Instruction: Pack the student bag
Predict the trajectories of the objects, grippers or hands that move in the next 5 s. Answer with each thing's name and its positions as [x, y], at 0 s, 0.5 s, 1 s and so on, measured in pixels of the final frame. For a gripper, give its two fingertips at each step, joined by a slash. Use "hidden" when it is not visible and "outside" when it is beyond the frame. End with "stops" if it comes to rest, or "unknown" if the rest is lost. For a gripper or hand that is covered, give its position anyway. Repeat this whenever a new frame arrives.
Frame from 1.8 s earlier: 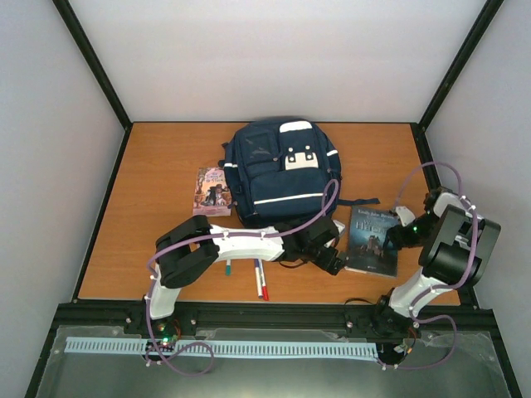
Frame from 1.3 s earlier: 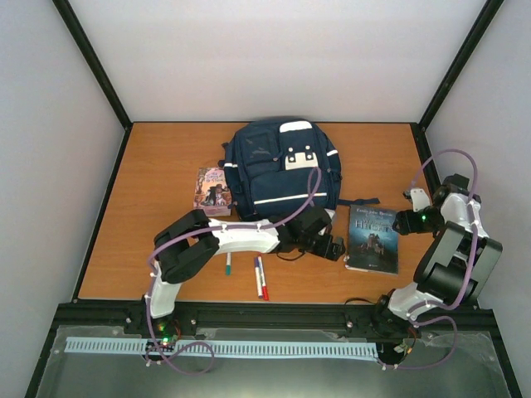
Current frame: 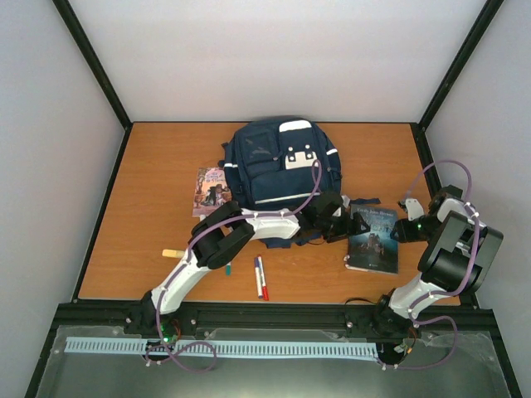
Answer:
dark blue Wuthering Heights book: [373, 241] [373, 237] [374, 238] [376, 239] [377, 238] [380, 240] [381, 242] [372, 229] [336, 201] [316, 183] [320, 168]
robot's left gripper: [349, 238]/[369, 232] [355, 234]/[370, 228] [357, 237]/[364, 234] [358, 238]/[370, 230] [360, 238]/[370, 230] [363, 244]/[376, 235] [365, 245]/[371, 241] [358, 233]/[363, 232] [319, 199]/[324, 199] [299, 187]/[301, 188] [300, 173]/[303, 174]
robot's right gripper: [391, 237]/[401, 236] [391, 237]/[401, 236] [390, 236]/[402, 235] [390, 235]/[402, 234] [389, 234]/[401, 234] [386, 235]/[397, 234] [387, 236]/[398, 236] [391, 235]/[409, 234] [389, 217]/[406, 211] [362, 197]/[373, 184] [357, 172]/[357, 166]

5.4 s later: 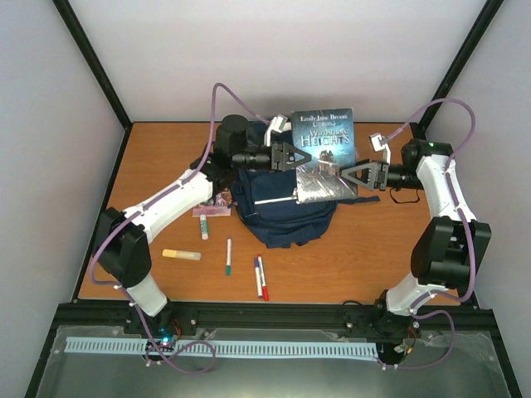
dark blue Wuthering Heights book: [324, 156] [328, 155] [328, 159] [348, 158] [357, 162] [368, 180] [380, 184] stops
robot's left gripper: [307, 158]/[309, 157] [310, 157]/[312, 156] [309, 156]/[316, 154] [296, 164]/[309, 164] [283, 181]/[299, 188] [296, 199]/[309, 211] [300, 208]/[310, 220] [303, 217]/[310, 226] [303, 218]/[308, 225] [303, 216]/[308, 224] [304, 217]/[305, 219]
robot's right gripper: [342, 173]/[340, 170] [341, 171]/[340, 170] [340, 175]/[340, 175] [361, 171]/[361, 172] [367, 170]/[368, 171] [373, 193]/[377, 194] [382, 196]/[387, 197] stops

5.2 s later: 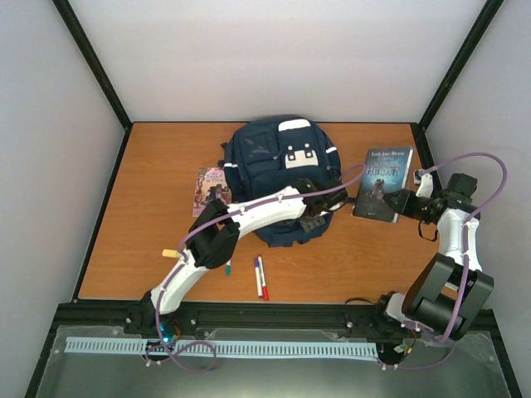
dark blue Wuthering Heights book: [382, 185] [382, 185] [378, 186] [368, 188] [337, 210] [326, 207] [320, 203] [316, 201] [309, 198] [303, 196] [303, 197]
robot's left gripper: [303, 215]/[304, 217] [304, 197]/[305, 199] [307, 179]/[308, 181] [305, 167]/[307, 169] [304, 163]/[305, 165] stops
robot's right gripper: [385, 196]/[389, 198] [385, 197]/[389, 198] [382, 197]/[385, 199] [374, 197]/[376, 200] [345, 216]/[347, 220] [333, 215]/[335, 218] [330, 210]/[331, 212] [325, 207]/[326, 210] [314, 206]/[316, 209] [310, 199]/[312, 202] [314, 196]/[321, 199]

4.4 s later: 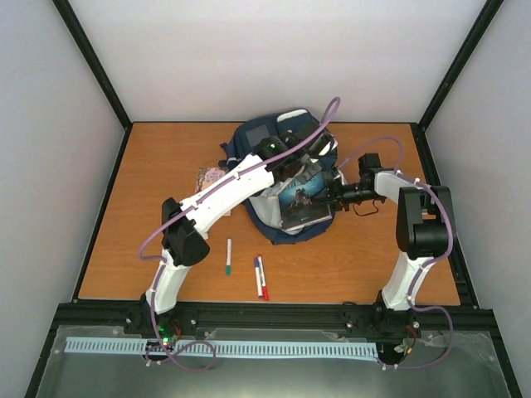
dark blue Wuthering Heights book: [303, 196] [303, 197] [304, 198] [304, 198] [304, 198] [295, 190] [290, 186] [292, 187] [294, 184] hidden hidden
robot's right gripper: [310, 200]/[312, 202] [312, 196]/[319, 200] [320, 204]/[330, 203] [330, 222]/[340, 211] [324, 234]/[331, 215] [322, 216]/[331, 200] [320, 203]/[328, 189] [309, 218]/[310, 213] [295, 227]/[295, 225] [284, 210]/[284, 209] [285, 205]/[285, 203]

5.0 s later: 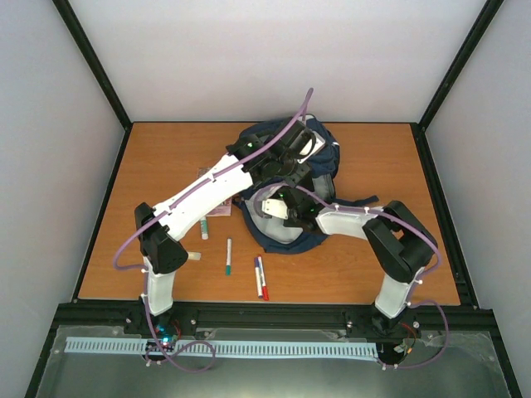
navy backpack: [286, 183] [288, 186] [289, 189] [290, 191] [290, 191] [290, 191] [298, 190] [321, 192] [329, 194] stops
robot's left gripper: [299, 166]/[300, 167] [305, 175]/[306, 177] [300, 198]/[314, 211] [272, 179]/[299, 198] [220, 176]/[250, 171] [223, 184]/[248, 173] [241, 175]/[260, 167] [272, 169]/[291, 164] [265, 173]/[288, 171] [213, 191]/[238, 185] [183, 196]/[208, 184]
robot's right gripper: [285, 206]/[286, 204] [299, 251]/[300, 235] [320, 243]/[330, 221] [331, 208]/[358, 188] [335, 207]/[362, 190] [335, 208]/[362, 191] [336, 208]/[363, 191] [338, 208]/[365, 191] [338, 208]/[364, 192] [336, 210]/[361, 193] [333, 213]/[356, 197]

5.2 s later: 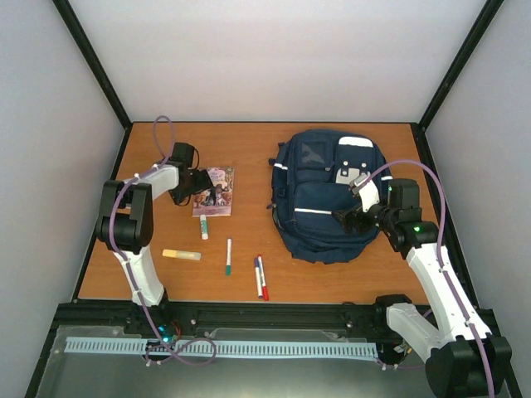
small pink book: [213, 192] [224, 191] [240, 191] stops
green and white glue stick: [204, 227] [205, 227] [211, 228] [218, 228] [221, 228] stops
robot's left gripper: [185, 197]/[209, 186] [205, 195]/[226, 185] [218, 203]/[239, 194] [209, 201]/[231, 192] [209, 198]/[229, 188] [215, 200]/[232, 190] [214, 198]/[230, 188] [217, 195]/[233, 185] [222, 191]/[237, 180] stops
robot's right gripper: [333, 214]/[356, 197] [333, 215]/[355, 198] [332, 215]/[352, 200] [304, 193]/[318, 180] [259, 181]/[269, 173] [251, 180]/[261, 175] [250, 181]/[256, 179] [250, 184]/[256, 181] stops

